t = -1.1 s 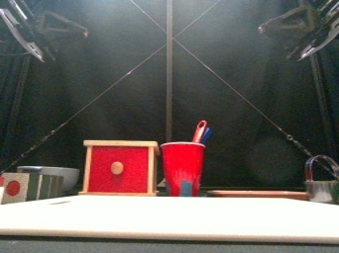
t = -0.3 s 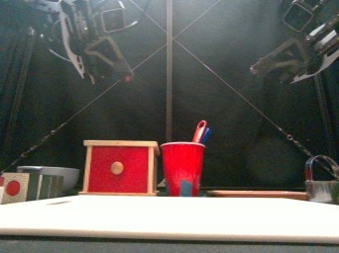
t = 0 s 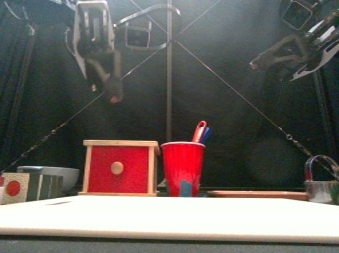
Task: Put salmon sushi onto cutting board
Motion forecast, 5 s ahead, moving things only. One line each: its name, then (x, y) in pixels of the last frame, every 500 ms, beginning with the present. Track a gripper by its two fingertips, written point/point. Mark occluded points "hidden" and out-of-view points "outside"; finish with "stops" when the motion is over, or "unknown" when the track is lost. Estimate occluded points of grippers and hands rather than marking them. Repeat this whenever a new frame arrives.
salmon sushi toy block: (1, 190) (1, 190) (1, 190) (1, 190) (1, 190) (3, 182) (29, 143) (118, 150) (176, 173) (201, 185) (203, 191)
left gripper: (118, 100)/(114, 100) (77, 130)/(71, 129) (19, 126)/(12, 125) outside outside outside (15, 153)/(37, 149) (100, 163)/(137, 157) (161, 192)/(199, 180) (184, 201)/(223, 189) (178, 192)/(218, 180)
right gripper: (251, 64)/(253, 68) (251, 67)/(253, 70) (251, 68)/(253, 71) (252, 72)/(254, 75) (253, 76)/(256, 79) (254, 77)/(256, 81) (255, 80)/(258, 84) (259, 88)/(262, 91) (264, 95)/(266, 98) (269, 101)/(272, 104) (270, 102)/(273, 105)

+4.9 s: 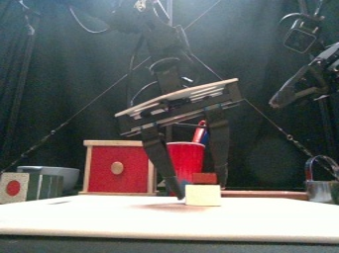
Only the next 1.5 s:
left gripper: (181, 199)/(223, 187) (163, 157)/(193, 143) (146, 115)/(162, 98) (128, 73)/(132, 53)
right gripper: (270, 104)/(273, 106) (269, 96)/(272, 99) (267, 89)/(271, 92) (266, 81)/(270, 85)

